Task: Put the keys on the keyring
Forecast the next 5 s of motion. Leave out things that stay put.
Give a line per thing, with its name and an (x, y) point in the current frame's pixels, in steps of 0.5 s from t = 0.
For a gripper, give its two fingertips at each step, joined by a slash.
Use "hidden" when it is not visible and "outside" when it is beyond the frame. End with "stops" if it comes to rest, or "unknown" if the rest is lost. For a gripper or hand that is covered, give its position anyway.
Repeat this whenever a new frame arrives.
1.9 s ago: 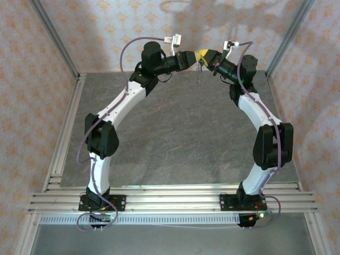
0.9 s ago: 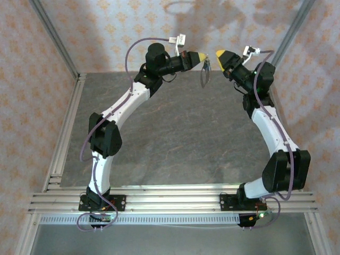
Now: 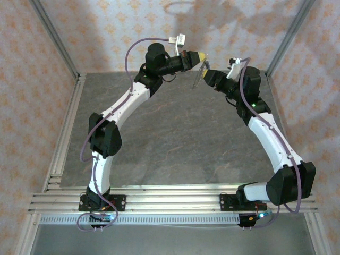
blue-headed key: (207, 65) (205, 64) (203, 65) (199, 66) (200, 67) (203, 68) stops
robot's right gripper: (205, 72)/(210, 74) (204, 67)/(209, 69) (203, 70)/(203, 70) (197, 72)/(197, 72) (194, 74)/(198, 75) (210, 86)/(214, 87) (217, 57)/(218, 60) (210, 54)/(211, 57) (207, 54)/(208, 55) (208, 55)/(208, 55) (211, 53)/(212, 54)

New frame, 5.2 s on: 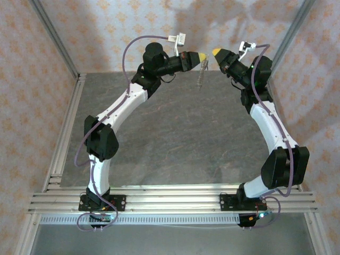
metal keyring holder plate: (201, 75) (201, 75) (203, 75) (203, 75) (203, 75) (202, 76) (203, 76) (200, 79) (198, 83) stops
blue-headed key: (205, 66) (205, 66) (205, 66) (205, 66) (205, 66) (206, 69) (205, 69) (205, 72) (205, 75) stops
robot's left gripper: (204, 56)/(204, 56) (204, 55)/(204, 55) (204, 55)/(204, 55) (204, 55)/(204, 55) (204, 56)/(204, 56) (204, 56)/(204, 56) (204, 55)/(204, 55) (193, 49)/(197, 48) (194, 49)/(197, 50) (199, 64)/(201, 65) (202, 66)/(203, 67)
robot's right gripper: (213, 51)/(214, 53) (209, 51)/(209, 53) (207, 52)/(208, 53) (208, 53)/(208, 54) (208, 54)/(209, 57) (206, 57)/(207, 59) (208, 58)/(208, 58) (212, 61)/(212, 61) (205, 66)/(205, 66) stops

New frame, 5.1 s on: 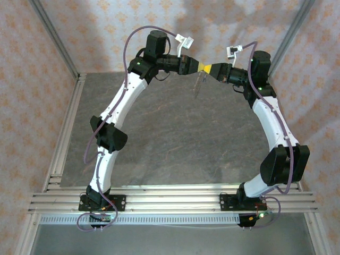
metal keyring holder plate: (198, 84) (202, 84) (206, 84) (208, 82) (205, 81) (202, 80) (200, 79) (204, 82) (205, 80) (205, 80) (203, 79)
blue-headed key: (205, 78) (205, 77) (208, 74) (209, 71) (208, 71) (206, 73) (203, 75) (205, 74) stops
robot's left gripper: (202, 66)/(203, 67) (204, 66)/(204, 66) (205, 68)/(205, 68) (206, 59)/(206, 59) stops
robot's right gripper: (204, 69)/(204, 69) (205, 67)/(207, 68) (219, 66)/(221, 68) (212, 70)/(215, 72) (212, 66)/(214, 67) (212, 66)/(212, 66) (210, 67)/(210, 67) (204, 70)/(204, 70) (219, 67)/(222, 68) (218, 59)/(219, 61) (210, 59)/(211, 61)

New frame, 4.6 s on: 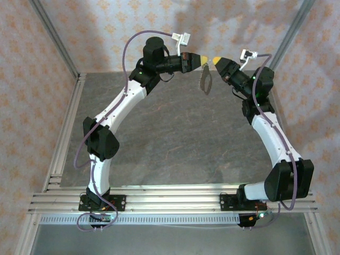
metal keyring holder plate: (205, 80) (202, 79) (202, 79) (203, 79) (196, 80) (195, 81) (197, 80) (199, 79) (201, 81) (204, 82) (204, 82)
robot's left gripper: (206, 59)/(206, 59) (206, 58)/(206, 58) (205, 58)/(205, 58) (204, 57)/(205, 57) (194, 51)/(197, 52) (196, 55)/(199, 56) (201, 61)/(202, 62) (201, 61)/(202, 61) (204, 62)/(204, 62) (208, 67)/(208, 67) (208, 65)/(208, 65)
robot's right gripper: (214, 59)/(215, 61) (210, 59)/(210, 60) (209, 58)/(209, 58) (208, 57)/(208, 57) (205, 59)/(205, 59) (204, 61)/(204, 61) (204, 60)/(204, 60) (204, 59)/(204, 59) (206, 60)/(206, 60) (222, 59)/(224, 62) (216, 74)/(220, 77)

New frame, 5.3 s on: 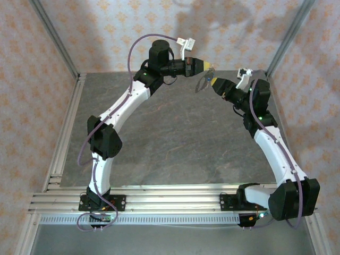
metal keyring holder plate: (203, 81) (205, 82) (204, 81) (201, 82) (201, 83) (205, 82) (206, 83) (202, 83) (203, 87) (203, 91) (203, 95)
blue-headed key: (210, 77) (209, 75) (210, 73) (210, 72) (211, 72) (213, 73) (211, 70) (210, 70) (212, 74) (211, 77) (209, 79)
robot's left gripper: (208, 65)/(208, 65) (208, 63)/(208, 63) (208, 63)/(208, 63) (208, 63)/(208, 63) (208, 62)/(208, 62) (208, 63)/(208, 63) (207, 60)/(207, 60) (207, 62)/(207, 62) (207, 68)/(207, 68) (206, 72)/(206, 72) (205, 75)/(205, 75)
robot's right gripper: (213, 80)/(218, 82) (214, 80)/(219, 83) (208, 80)/(214, 82) (207, 75)/(212, 77) (208, 77)/(208, 77) (211, 80)/(211, 80) (211, 75)/(211, 75) (207, 76)/(207, 76) (212, 81)/(212, 81) (213, 84)/(213, 84) (208, 84)/(208, 84)

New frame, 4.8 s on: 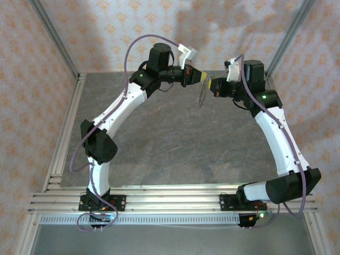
metal keyring holder plate: (202, 92) (203, 94) (203, 92) (205, 91) (207, 91) (206, 92) (196, 96) (188, 103) (185, 109) (187, 115) (188, 119)
blue-headed key: (210, 79) (209, 79) (210, 78) (209, 78) (209, 80) (207, 82) (201, 87) (198, 105) (197, 119) (197, 129) (197, 136)
robot's left gripper: (205, 75)/(205, 75) (205, 75)/(205, 75) (205, 75)/(205, 75) (205, 73)/(205, 73) (205, 74)/(205, 74) (191, 69)/(196, 71) (172, 69)/(179, 70) (171, 69)/(177, 70) (171, 75)/(177, 75) (171, 77)/(177, 77) (162, 78)/(175, 79)
robot's right gripper: (210, 84)/(210, 84) (208, 84)/(208, 84) (211, 85)/(211, 85) (207, 81)/(207, 81) (209, 82)/(209, 82) (209, 85)/(209, 85) (200, 88)/(200, 88) (192, 93)/(192, 93) (195, 120)/(195, 120) (197, 132)/(197, 132) (200, 108)/(212, 113)

